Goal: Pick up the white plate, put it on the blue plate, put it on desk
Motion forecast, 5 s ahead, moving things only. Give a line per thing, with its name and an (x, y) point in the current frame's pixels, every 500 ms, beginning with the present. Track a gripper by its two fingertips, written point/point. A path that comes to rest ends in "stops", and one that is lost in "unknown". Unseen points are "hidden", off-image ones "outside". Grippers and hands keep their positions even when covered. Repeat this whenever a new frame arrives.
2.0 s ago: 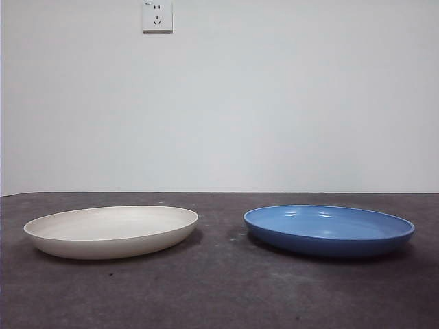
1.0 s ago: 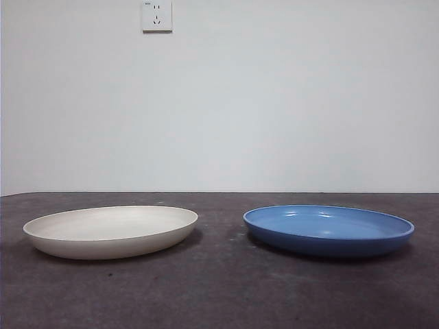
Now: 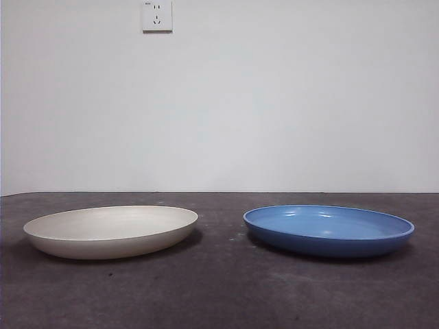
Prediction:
white plate: (110, 232) (110, 232) (110, 232) (110, 232) (110, 232) (110, 232) (110, 232) (110, 232) (111, 233) (138, 169) (215, 137)
left gripper: outside outside (8, 17)/(0, 53) (44, 72)/(1, 100) (67, 145)/(9, 164) (74, 192)/(21, 203) (69, 216)/(27, 221) (58, 229)/(31, 228) (51, 230)/(43, 226) (77, 165)/(69, 161) (151, 136)/(144, 137)

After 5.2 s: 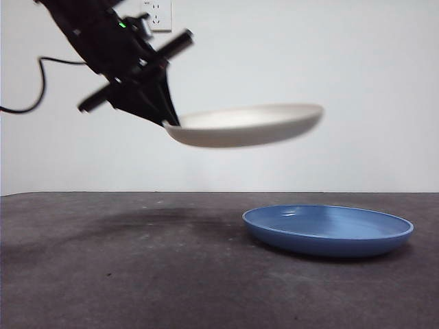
white plate: (244, 125) (297, 170) (323, 199) (327, 214) (325, 219) stops
left gripper: (178, 126)/(171, 128) (227, 165)/(220, 167) (250, 191)/(244, 192) (259, 198)/(245, 200) (257, 139)/(229, 150) (210, 33)/(179, 54) (162, 13)/(132, 51) (151, 14)/(122, 61) stops
right gripper: outside outside outside outside outside outside outside outside (396, 95)/(438, 117) (374, 159)/(428, 176) (367, 203)/(418, 216)

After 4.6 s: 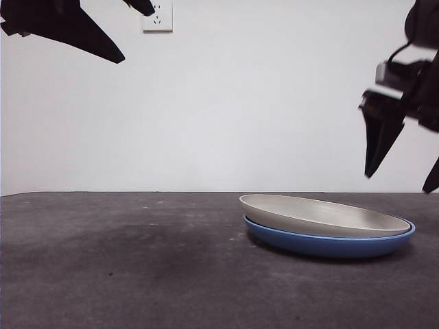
white plate: (325, 219) (325, 219) (325, 219) (326, 219) (325, 219) (316, 188) (291, 165) (246, 172) (220, 194) (219, 213) (221, 216)
blue plate: (330, 232) (330, 232) (330, 232) (329, 232) (329, 231) (321, 198) (296, 173) (251, 180) (224, 205) (222, 224) (224, 227)
right gripper: (368, 177)/(425, 192) (367, 211)/(416, 223) (380, 223)/(407, 223) (389, 225)/(402, 224) (392, 223)/(400, 223) (381, 175)/(389, 175) (355, 141)/(362, 141) (312, 151)/(319, 153) (288, 182)/(295, 183) (287, 205)/(295, 206) (279, 192)/(306, 203)

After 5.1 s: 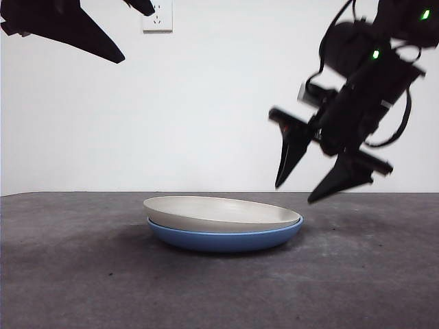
left gripper: (152, 14)/(122, 60) (152, 14)/(122, 60) (152, 14)/(122, 60) (151, 14)/(122, 60) (144, 25)/(128, 50) (139, 34)/(133, 41) (138, 33)/(133, 40) (129, 3)/(123, 10) outside outside outside
right gripper: (276, 188)/(309, 202) (301, 112)/(334, 129) (365, 26)/(400, 54) (405, 0)/(430, 21) (410, 0)/(425, 14) (415, 3)/(419, 8) stops

